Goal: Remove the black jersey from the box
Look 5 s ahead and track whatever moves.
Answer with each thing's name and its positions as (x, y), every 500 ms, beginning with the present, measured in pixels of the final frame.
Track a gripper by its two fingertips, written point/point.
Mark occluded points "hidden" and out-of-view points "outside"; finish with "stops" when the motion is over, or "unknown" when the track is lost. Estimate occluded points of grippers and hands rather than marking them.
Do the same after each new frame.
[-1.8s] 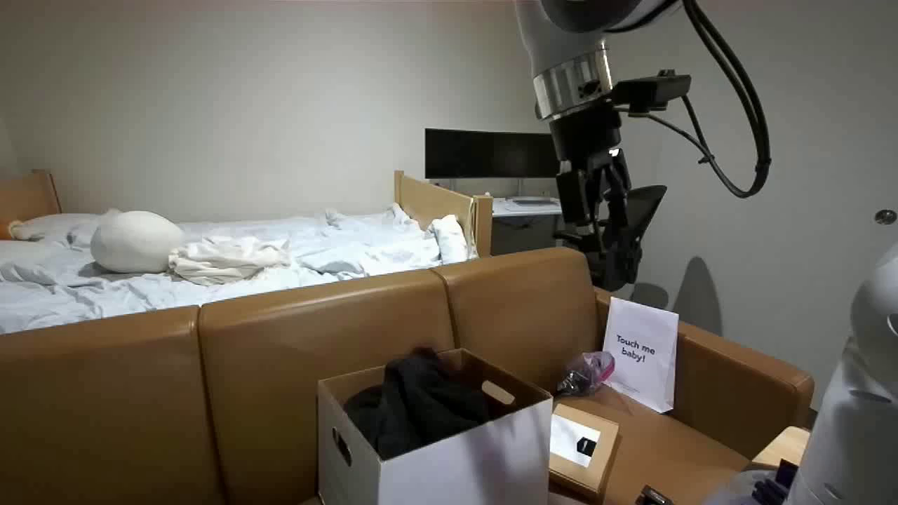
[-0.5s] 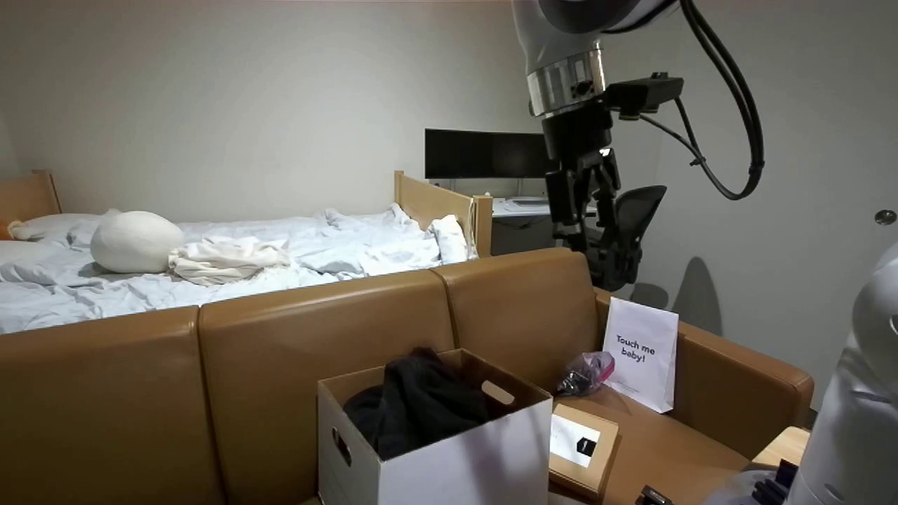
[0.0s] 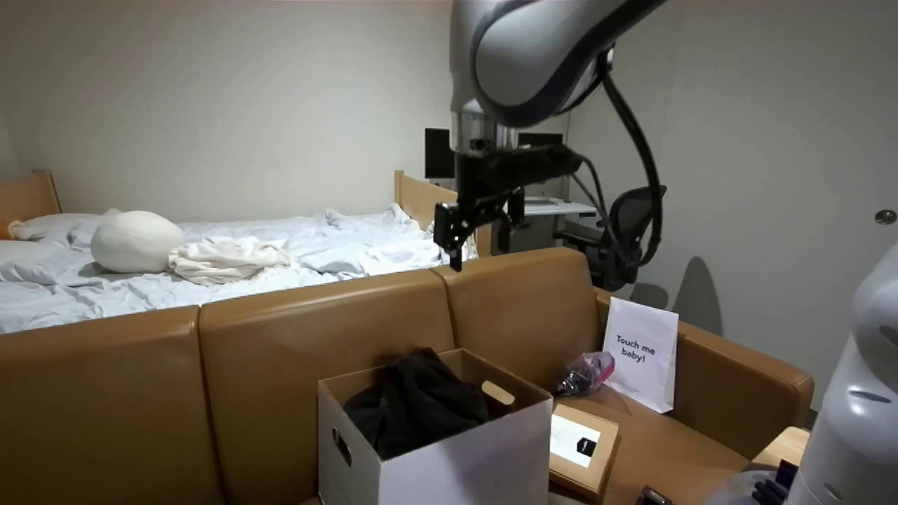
black jersey: (420, 407) (420, 407) (420, 407) (420, 408) (420, 410) (420, 414) (420, 420) (417, 422) (419, 419) (423, 409) (432, 373)
gripper: (502, 252)/(459, 268) (492, 286)/(449, 299) (492, 297)/(452, 306) (472, 377)/(435, 387) (462, 403)/(425, 414) (442, 405)/(406, 418) (454, 424)/(431, 434) (432, 437)/(426, 440) (408, 441)/(407, 441) (406, 394)/(406, 394) (437, 312)/(436, 312)

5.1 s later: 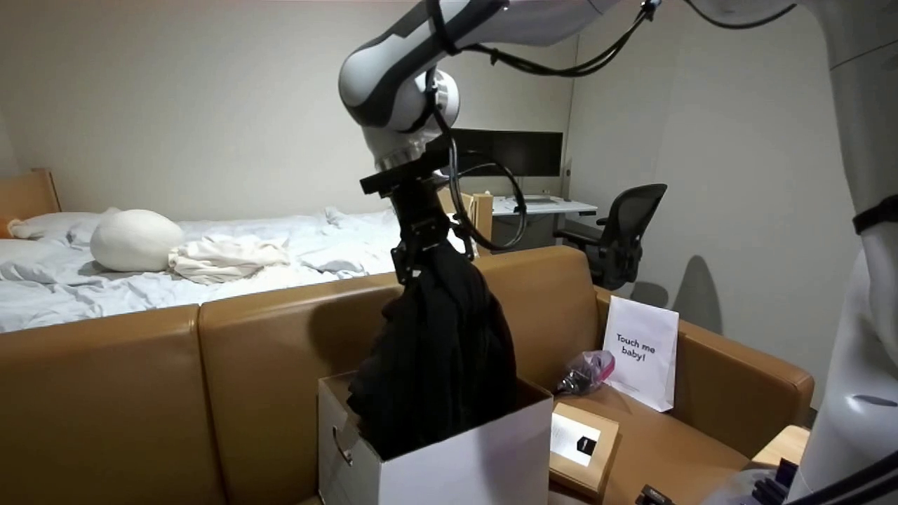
black jersey: (435, 363) (472, 331) (473, 311) (523, 273) (574, 244) (576, 245) (583, 255) (589, 266) (588, 319) (579, 397) (579, 397)
gripper: (451, 293)/(450, 293) (494, 256)/(493, 256) (490, 216)/(490, 216) (556, 149)/(555, 149) (625, 109)/(625, 109) (618, 99)/(618, 98) (640, 61)/(640, 61) (623, 119)/(623, 119) (623, 128)/(615, 122) (625, 90)/(606, 82) (627, 79)/(588, 74)

